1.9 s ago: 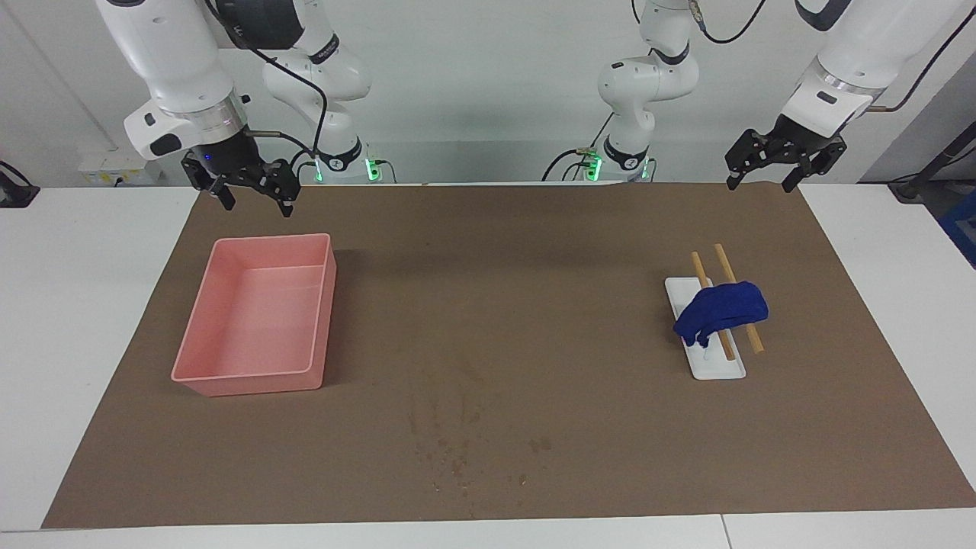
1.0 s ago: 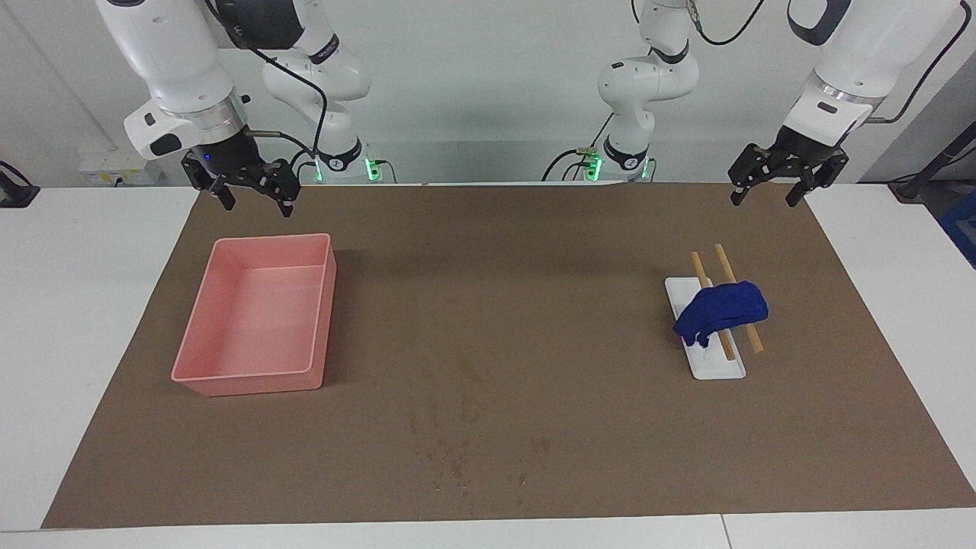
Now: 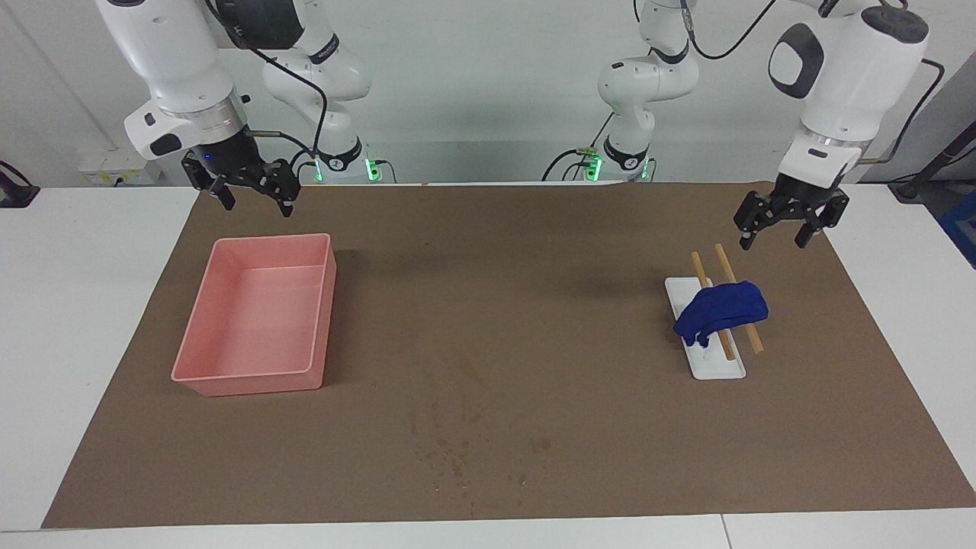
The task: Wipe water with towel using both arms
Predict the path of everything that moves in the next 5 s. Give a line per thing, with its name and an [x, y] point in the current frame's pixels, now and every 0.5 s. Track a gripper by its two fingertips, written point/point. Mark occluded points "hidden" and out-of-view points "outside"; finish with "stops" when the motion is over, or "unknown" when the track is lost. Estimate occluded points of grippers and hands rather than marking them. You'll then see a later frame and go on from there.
blue towel: [720, 311] [720, 311] [720, 311] [722, 308] [700, 278] [679, 261] [607, 234] [554, 221] [520, 211] [512, 200] [508, 202]
robot's left gripper: [752, 246]/[804, 243] [731, 296]/[775, 290] [739, 296]/[758, 293] [753, 284]/[757, 283] [737, 252]/[739, 251] [677, 222]/[676, 219] [615, 206]/[614, 203] [582, 197]/[581, 193] [531, 183]/[531, 180] [524, 170]/[525, 167] [525, 169]/[525, 166]
robot's right gripper: [233, 205]/[287, 212] [233, 205]/[287, 212] [233, 205]/[287, 212] [233, 205]/[287, 212] [233, 205]/[287, 212] [240, 206]/[294, 212] [333, 202]/[374, 214] [430, 196]/[452, 216] [484, 189]/[498, 218] [498, 191]/[509, 216] [505, 201]/[507, 207]

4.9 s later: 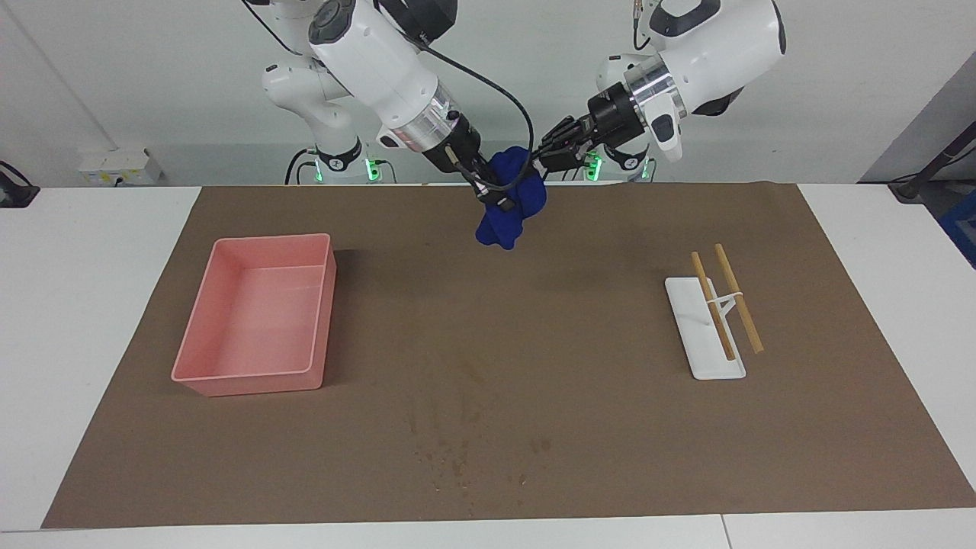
blue towel: [511, 198] [497, 217] [482, 240] [463, 327] [465, 395] [466, 387] [466, 370] [458, 336] [439, 286] [401, 252] [295, 251]
robot's left gripper: [525, 169]/[525, 167] [527, 171]/[527, 163] [577, 202]/[585, 186] [660, 228]/[686, 218] [726, 213]/[773, 212] [719, 193]/[773, 194] stops
robot's right gripper: [507, 201]/[509, 206] [495, 210]/[498, 214] [469, 251]/[472, 255] [464, 354]/[468, 357] [465, 405]/[469, 407] [464, 390]/[468, 392] [460, 359]/[464, 362] [451, 325]/[455, 328] [432, 275]/[436, 278] [378, 234]/[383, 237] [284, 242]/[290, 244]

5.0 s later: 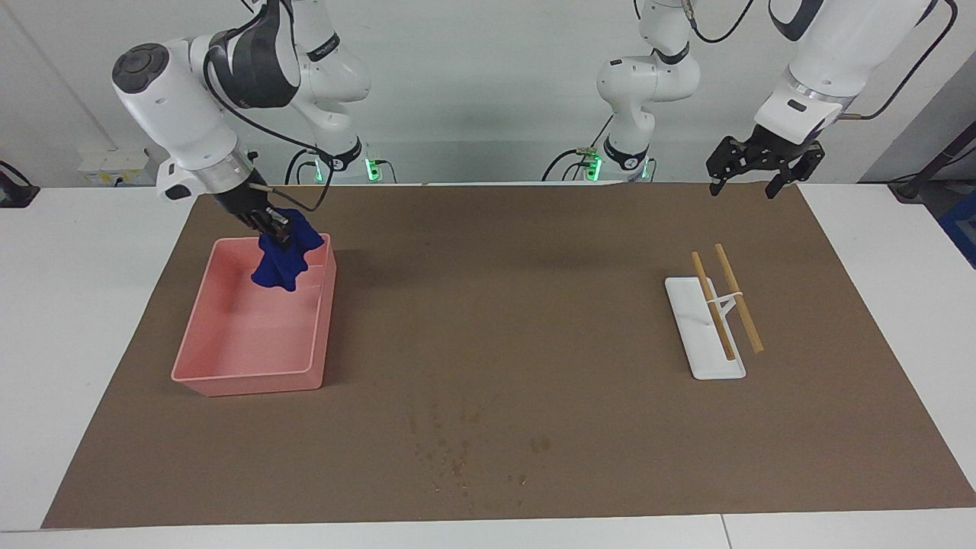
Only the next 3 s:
blue towel: [285, 252] [282, 269] [281, 287] [290, 299] stops
robot's right gripper: [280, 244]/[286, 246] [276, 270]/[282, 271] [263, 273]/[288, 276] [223, 245]/[275, 248] [218, 187]/[273, 194] stops

